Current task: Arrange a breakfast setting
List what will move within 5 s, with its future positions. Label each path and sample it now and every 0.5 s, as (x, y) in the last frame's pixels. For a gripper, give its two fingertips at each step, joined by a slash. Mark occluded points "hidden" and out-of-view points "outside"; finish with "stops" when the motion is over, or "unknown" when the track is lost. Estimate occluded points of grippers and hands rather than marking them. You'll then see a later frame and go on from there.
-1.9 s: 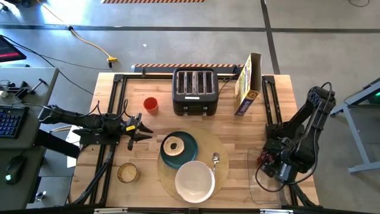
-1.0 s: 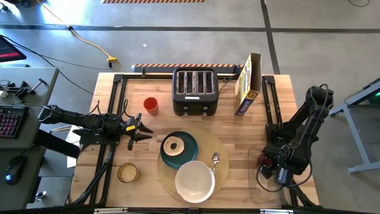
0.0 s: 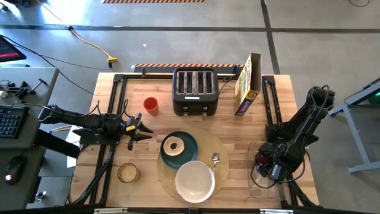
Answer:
red apple: (262, 159) (262, 159) (262, 159) (262, 160) (259, 157) (251, 148) (237, 136) (221, 129) (207, 129) (196, 133) (189, 136)
robot's right gripper: (261, 167)/(270, 158) (263, 167)/(270, 161) (263, 169)/(270, 163) (262, 171)/(269, 165) (261, 169)/(267, 162) (254, 157)/(260, 150) (238, 144)/(244, 136) (222, 136)/(227, 127) (209, 136)/(212, 127) (200, 140)/(201, 130) (193, 142)/(193, 132)

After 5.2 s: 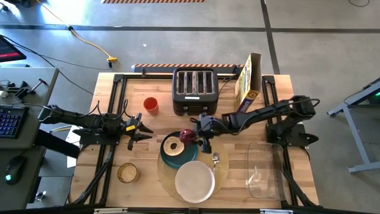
red apple: (188, 137) (186, 140) (185, 141) (186, 140) (187, 142) (188, 144) (189, 145) stops
robot's right gripper: (192, 143)/(192, 133) (191, 146)/(190, 137) (189, 148)/(189, 139) (189, 146)/(190, 138) (190, 148)/(192, 141) (189, 150)/(193, 144) (189, 151)/(194, 146) stops

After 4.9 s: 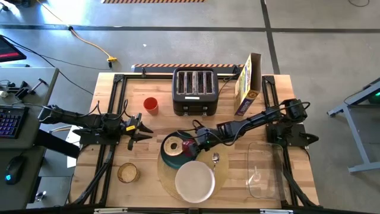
robot's right gripper: (188, 152)/(196, 149) (190, 150)/(198, 146) (192, 146)/(199, 140) (204, 138)/(212, 131) (218, 131)/(230, 126) (226, 127)/(238, 125) (229, 124)/(245, 123) (231, 121)/(246, 120) (233, 116)/(247, 115) (233, 108)/(247, 108) (233, 106)/(247, 107)

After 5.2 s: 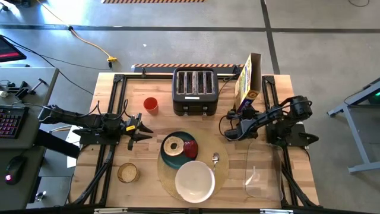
robot's right gripper: (235, 104)/(249, 105) (235, 99)/(249, 101) (237, 98)/(250, 100) (239, 99)/(248, 100) (241, 100)/(246, 101) (242, 101)/(246, 101) (243, 103)/(247, 103) (245, 105)/(247, 105) (246, 106)/(248, 105) (246, 106)/(248, 106) (244, 109)/(247, 107)

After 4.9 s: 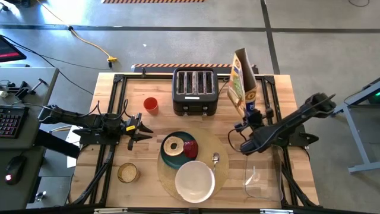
cereal box: (242, 84) (237, 97) (231, 110) (229, 122) (227, 138) (226, 146) (228, 149) (228, 150) (228, 149) (226, 149) (224, 148)
robot's right gripper: (245, 108)/(247, 107) (244, 112)/(246, 110) (245, 121)/(247, 119) (250, 127)/(250, 124) (251, 131)/(251, 128) (250, 134)/(249, 132) (249, 134)/(248, 132) (248, 134)/(247, 132) (245, 130)/(244, 129) (243, 129)/(241, 127) (239, 129)/(238, 129)

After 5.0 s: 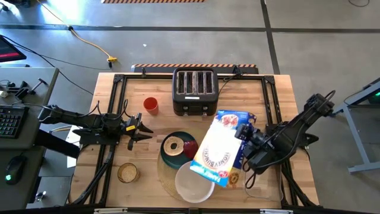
robot's right gripper: (239, 129)/(238, 129) (238, 129)/(237, 128) (236, 128)/(234, 128) (232, 128)/(230, 128) (231, 128)/(229, 128) (231, 126)/(229, 127) (231, 129)/(230, 129) (231, 127)/(230, 128) (231, 133)/(229, 133) (230, 129)/(228, 130) (229, 129)/(227, 130)

